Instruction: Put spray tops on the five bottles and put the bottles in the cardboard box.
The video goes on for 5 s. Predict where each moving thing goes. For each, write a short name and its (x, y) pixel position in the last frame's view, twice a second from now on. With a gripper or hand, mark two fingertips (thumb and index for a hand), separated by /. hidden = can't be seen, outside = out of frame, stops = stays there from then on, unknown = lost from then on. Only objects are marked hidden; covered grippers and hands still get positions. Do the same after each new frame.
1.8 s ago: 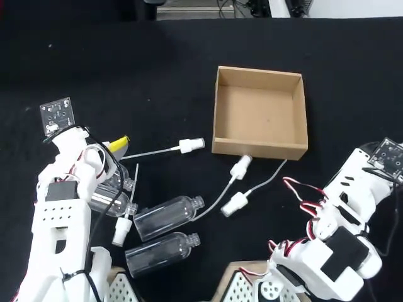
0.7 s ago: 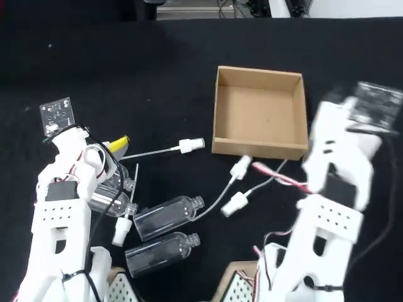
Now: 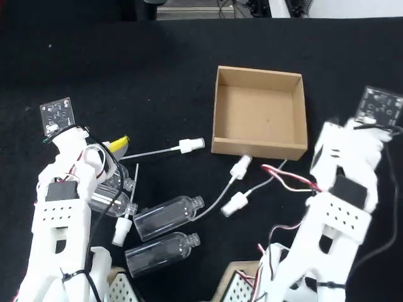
clear plastic bottle: hidden hidden hidden hidden hidden (333, 162) (330, 164) (326, 169) (322, 176) (321, 179) (330, 169)
right gripper: (335, 119)/(346, 125) (336, 123)/(346, 138) (338, 127)/(347, 151) (337, 136)/(343, 153) (333, 154)/(332, 138) (329, 172)/(322, 124) (328, 177)/(321, 133) (328, 181)/(324, 150) (325, 188)/(323, 162) (324, 191)/(323, 166) (331, 180)/(332, 155)

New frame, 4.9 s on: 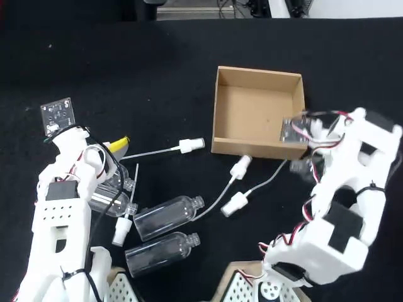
clear plastic bottle: (327, 167) (341, 177) (355, 187) (356, 199) (348, 212) (347, 215) (347, 215) (337, 196) (280, 131) (257, 117) (232, 123)
white spray top with tube: (170, 149) (170, 149) (170, 149) (170, 149) (170, 149) (170, 149) hidden hidden (165, 53) (187, 39) (219, 39)
left gripper: (105, 144)/(128, 138) (131, 150)/(155, 156) (157, 155)/(182, 174) (171, 152)/(195, 178) (178, 143)/(198, 171) (180, 141)/(200, 169) (182, 141)/(188, 153) (178, 116)/(190, 128) (163, 35)/(187, 46) (182, 18)/(208, 26) (213, 18)/(240, 26)
right gripper: (330, 179)/(329, 153) (337, 184)/(347, 165) (344, 190)/(365, 176) (343, 200)/(368, 189) (336, 215)/(360, 202) (334, 218)/(359, 204) (334, 218)/(359, 204) (322, 196)/(348, 186) (264, 129)/(293, 127) (239, 114)/(269, 111) (215, 125)/(243, 116)

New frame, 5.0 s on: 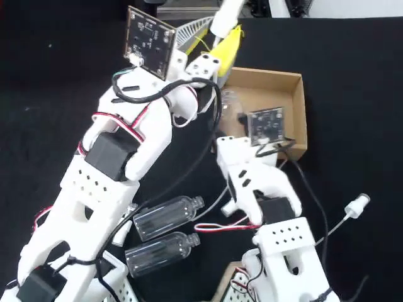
white spray top with tube: (219, 39) (220, 39) (221, 38) (220, 38) (213, 39) (206, 41) (208, 45) (232, 54) (222, 47) (218, 44) (213, 43)
left gripper: (213, 18)/(240, 26) (212, 15)/(239, 21) (210, 13)/(239, 17) (207, 12)/(236, 14) (198, 16)/(228, 18) (189, 20)/(220, 22) (191, 26)/(222, 30) (220, 34)/(248, 38) (210, 26)/(237, 29) (205, 24)/(233, 26) (198, 22)/(228, 25)

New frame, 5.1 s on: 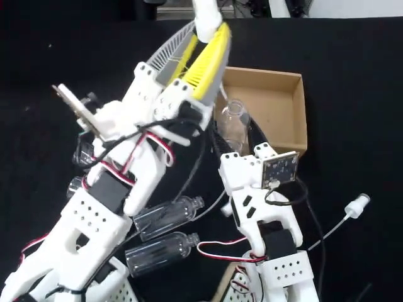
clear plastic bottle: (234, 130) (234, 130) (234, 130) (234, 130) (268, 131) (331, 133) (384, 135) (383, 138) (376, 147) (373, 151) (372, 154)
white spray top with tube: (211, 43) (232, 52) (233, 75) (235, 98) (274, 106) (341, 111) (398, 117) (397, 118) (392, 126) (390, 131) (389, 136)
left gripper: (195, 21)/(226, 24) (221, 30)/(247, 33) (213, 42)/(257, 59) (206, 55)/(267, 84) (170, 85)/(233, 107) (143, 113)/(201, 126) (137, 129)/(192, 142) (139, 130)/(194, 146) stops
right gripper: (215, 122)/(246, 115) (215, 122)/(246, 115) (215, 122)/(246, 115) (215, 122)/(246, 115) (250, 119)/(284, 120) (317, 117)/(348, 127) (375, 118)/(400, 133) (375, 121)/(399, 137) (368, 129)/(392, 145) (365, 133)/(389, 150) (364, 135)/(387, 154)

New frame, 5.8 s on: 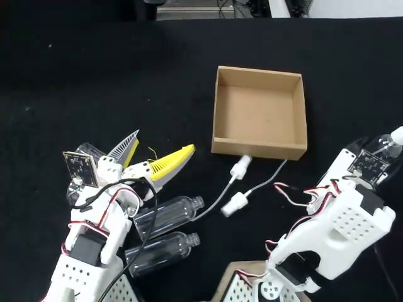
clear plastic bottle: (370, 159) (371, 159) (371, 159) (373, 158) (374, 157) (374, 153) (374, 154) (374, 153) (378, 149) (385, 142) (314, 82)
white spray top with tube: (389, 143) (390, 143) (391, 142) (392, 141) (393, 140) (391, 136) (391, 137) (390, 136) (391, 132) (397, 124) (327, 59)
right gripper: (363, 138)/(384, 160) (366, 136)/(388, 159) (370, 133)/(391, 157) (373, 129)/(394, 155) (376, 128)/(395, 154) (372, 125)/(394, 147) (375, 126)/(395, 149) (372, 128)/(393, 150) (371, 126)/(394, 146) (376, 120)/(401, 136) (298, 61)/(330, 70)

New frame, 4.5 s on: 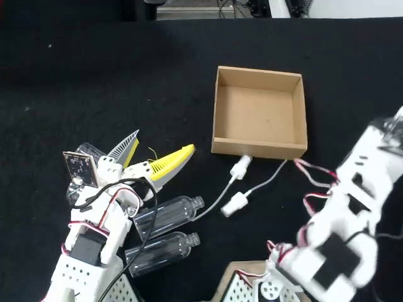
clear plastic bottle: (385, 142) (314, 82) (265, 79) (251, 79) (238, 82) (237, 82) (236, 83) stops
white spray top with tube: (397, 124) (327, 59) (273, 54) (257, 56) (242, 59) (241, 60) (239, 60) (238, 61) stops
right gripper: (376, 120)/(401, 136) (298, 61)/(330, 70) (250, 59)/(281, 65) (236, 59)/(266, 64) (224, 62)/(252, 65) (223, 62)/(250, 66) (222, 62)/(249, 66) (219, 63)/(250, 66) (216, 63)/(252, 66) (213, 64)/(253, 67) (231, 68)/(270, 69)
human hand: outside outside outside outside (244, 299)/(242, 286) (240, 296)/(238, 282) (236, 293)/(234, 279) outside outside outside outside

